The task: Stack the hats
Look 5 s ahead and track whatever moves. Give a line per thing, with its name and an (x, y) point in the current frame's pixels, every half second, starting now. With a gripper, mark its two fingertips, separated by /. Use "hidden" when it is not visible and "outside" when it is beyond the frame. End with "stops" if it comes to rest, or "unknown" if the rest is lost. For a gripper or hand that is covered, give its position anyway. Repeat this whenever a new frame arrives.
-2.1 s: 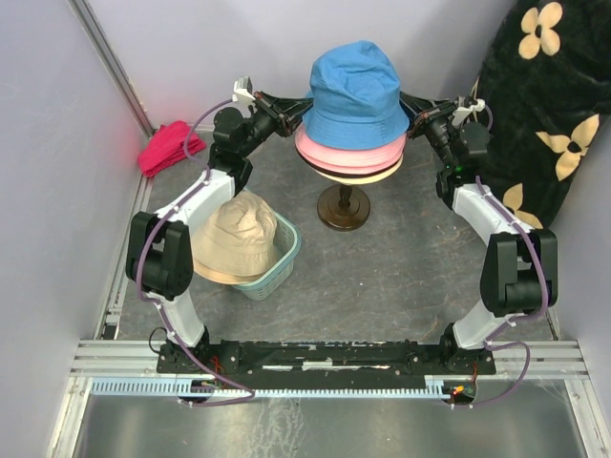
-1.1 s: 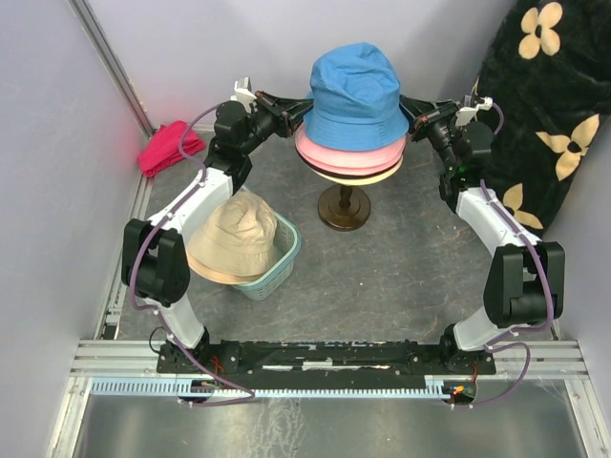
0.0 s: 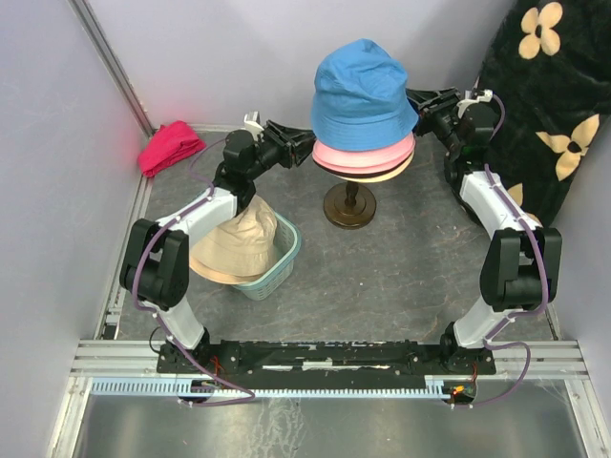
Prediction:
robot's left gripper: (319, 142)/(320, 134) (309, 144)/(309, 136) (293, 131)/(293, 121) (293, 124)/(292, 113) (302, 110)/(300, 99) (315, 105)/(311, 94) (319, 97)/(312, 87) (320, 92)/(316, 87) (319, 91)/(319, 91) (316, 98)/(316, 98) (317, 100)/(317, 100)
robot's right gripper: (398, 91)/(395, 102) (419, 94)/(415, 108) (436, 90)/(431, 106) (425, 102)/(420, 119) (413, 105)/(409, 121) (412, 102)/(407, 117) (409, 101)/(404, 114) (408, 103)/(404, 111) (406, 108)/(406, 108) (404, 111)/(404, 111) (403, 112)/(403, 112)

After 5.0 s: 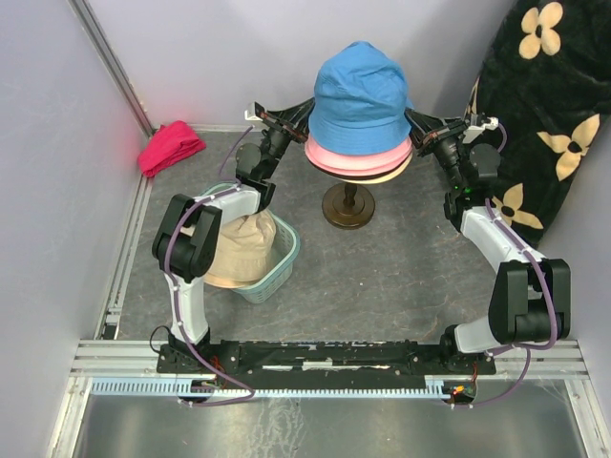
robot's left gripper: (317, 100)/(317, 100) (319, 100)/(319, 100) (320, 101)/(320, 101) (321, 102)/(321, 102) (321, 105)/(319, 101) (318, 110)/(315, 103) (310, 119)/(308, 109) (287, 106)/(285, 95) (241, 89)/(240, 76) (191, 118)/(192, 103) (171, 181)/(173, 166)
robot's right gripper: (403, 113)/(403, 113) (403, 113)/(403, 113) (403, 113)/(403, 113) (403, 114)/(403, 114) (403, 110)/(401, 114) (406, 110)/(403, 120) (416, 114)/(413, 126) (432, 99)/(431, 113) (471, 31)/(477, 44) (333, 21)/(345, 21) (233, 187)/(252, 177)

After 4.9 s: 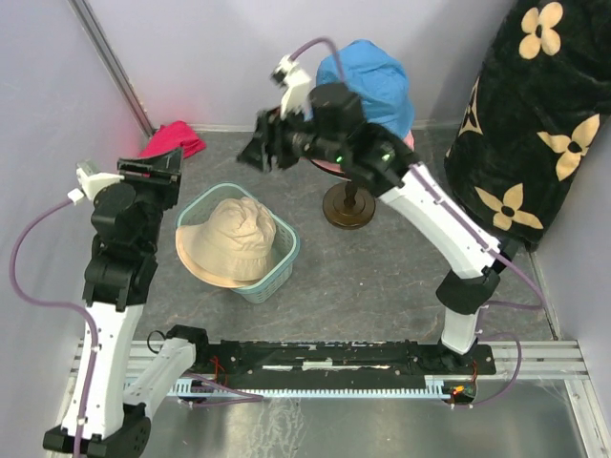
plain beige bucket hat: (230, 240) (230, 240) (230, 240) (230, 240) (230, 240) (233, 237) (234, 231) (234, 228) (236, 239) stops
robot's left gripper: (176, 164)/(178, 149) (169, 200)/(171, 184) (171, 207)/(173, 192) (171, 211)/(174, 196) (171, 212)/(174, 197) (172, 213)/(175, 198) (174, 209)/(177, 193) (176, 209)/(179, 194) (177, 228)/(181, 213) (182, 253)/(184, 237) (186, 261)/(185, 245)
robot's right gripper: (239, 155)/(256, 147) (249, 202)/(270, 195) (247, 209)/(269, 206) (244, 212)/(267, 210) (248, 215)/(255, 214) (250, 207)/(250, 207) (246, 190)/(246, 190) (243, 185)/(244, 184) (236, 191)/(249, 186) (244, 206)/(256, 200) (254, 204)/(257, 202)

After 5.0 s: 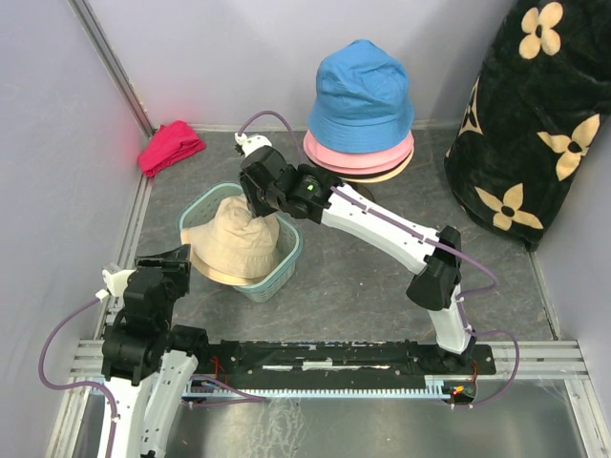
plain beige bucket hat: (235, 239) (235, 238) (235, 237) (237, 233) (239, 229) (239, 225) (238, 222) (237, 221) (237, 220) (238, 214) (235, 200)
robot's left gripper: (186, 261)/(185, 245) (183, 266)/(183, 254) (187, 266)/(187, 260) (191, 259)/(191, 254) (193, 258)/(193, 253) (194, 256)/(194, 251) (193, 254)/(192, 245) (194, 247)/(194, 246) (193, 248)/(193, 248) stops
robot's right gripper: (251, 205)/(259, 201) (256, 201)/(256, 201) (252, 194)/(252, 194) (251, 192)/(251, 192) (250, 188)/(250, 188) (249, 179)/(249, 179) (247, 179)/(247, 179) (246, 178)/(246, 178) (247, 175)/(247, 175) (247, 168)/(247, 168) (248, 153)/(248, 153)

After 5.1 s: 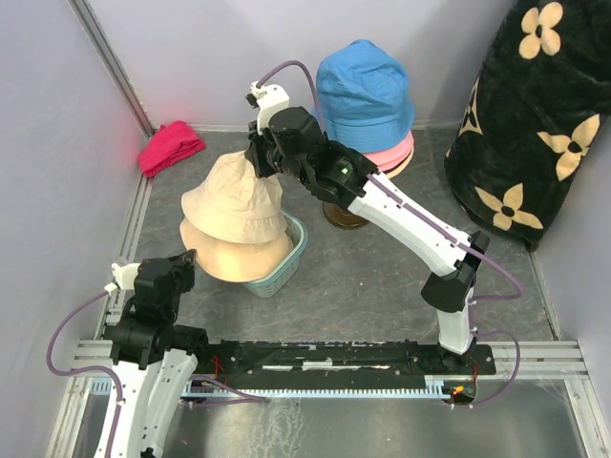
plain beige bucket hat: (235, 198) (251, 179) (222, 173) (221, 156) (236, 121) (253, 86) (278, 52) (348, 33) (348, 35) (349, 51) (349, 67)
robot's left gripper: (191, 251)/(191, 251) (190, 249)/(190, 249) (191, 250)/(191, 245) (189, 252)/(189, 237) (176, 242)/(176, 225) (169, 240)/(170, 222) (172, 230)/(173, 212) (179, 214)/(182, 197) (183, 188)/(188, 171) (206, 156)/(213, 140) (247, 107)/(260, 86)
robot's right gripper: (248, 152)/(248, 152) (240, 138)/(240, 138) (227, 127)/(227, 127) (219, 109)/(219, 109) (218, 64)/(218, 64) (240, 10)/(240, 10) outside outside outside (347, 10)/(347, 10) (367, 6)/(367, 6)

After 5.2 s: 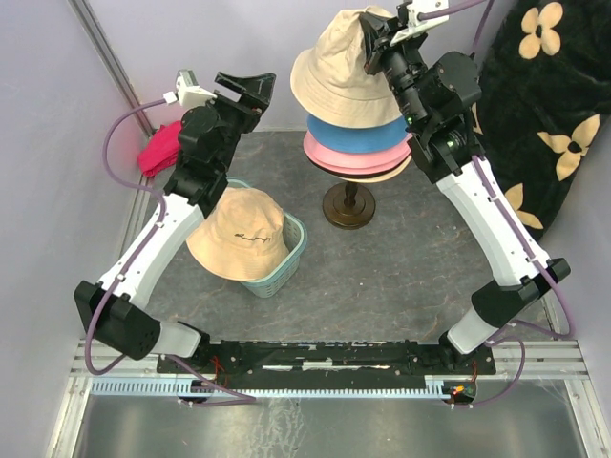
plain beige bucket hat: (349, 72) (358, 79) stops
robot's left gripper: (258, 96)/(271, 75) (270, 86)/(282, 68) (285, 91)/(297, 74) (292, 89)/(301, 72) (291, 87)/(295, 70) (296, 89)/(297, 72) (303, 93)/(303, 76) (305, 88)/(304, 74) (310, 86)/(308, 75) (313, 82)/(311, 76) (312, 79)/(311, 77)
robot's right gripper: (364, 12)/(364, 12) (355, 31)/(355, 31) (346, 37)/(369, 30) (387, 33)/(413, 32) (458, 60)/(468, 76) (445, 69)/(442, 86) (435, 66)/(429, 84) (419, 70)/(412, 87) (417, 64)/(408, 80) (409, 68)/(406, 73) (407, 75)/(407, 75)

